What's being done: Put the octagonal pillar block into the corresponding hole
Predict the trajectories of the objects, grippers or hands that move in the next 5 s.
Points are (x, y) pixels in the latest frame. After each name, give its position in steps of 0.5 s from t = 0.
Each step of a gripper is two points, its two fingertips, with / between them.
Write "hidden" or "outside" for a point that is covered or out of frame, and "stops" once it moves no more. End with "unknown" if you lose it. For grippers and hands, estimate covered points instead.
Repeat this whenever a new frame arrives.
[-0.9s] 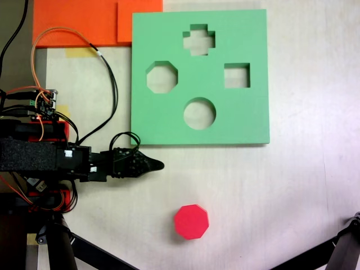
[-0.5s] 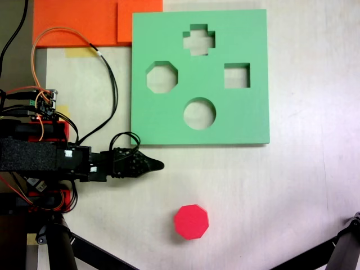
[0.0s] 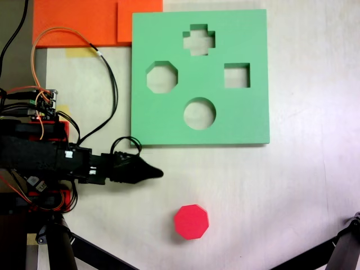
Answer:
red octagonal pillar block: (191, 222) (191, 222) (191, 222) (191, 222) (191, 222) (191, 222) (191, 222) (179, 175) (166, 129) (156, 90) (158, 81)
gripper: (164, 174)/(148, 171) (145, 216)/(144, 193) (145, 228)/(144, 199) (175, 266)/(172, 208) (198, 251)/(188, 198) (198, 245)/(186, 200) (188, 235)/(180, 202) (186, 230)/(178, 198) (183, 161)/(171, 130) (159, 109)/(145, 80) (165, 101)/(155, 71)

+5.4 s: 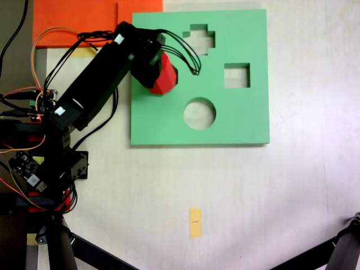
gripper: (167, 92)/(157, 63) (172, 88)/(160, 59) (171, 88)/(158, 60) (177, 96)/(159, 57) (181, 94)/(154, 46) (173, 108)/(145, 100) (146, 141)/(117, 146) (159, 155)/(132, 150) (172, 165)/(149, 156) (172, 157)/(161, 158) (164, 157)/(148, 159)

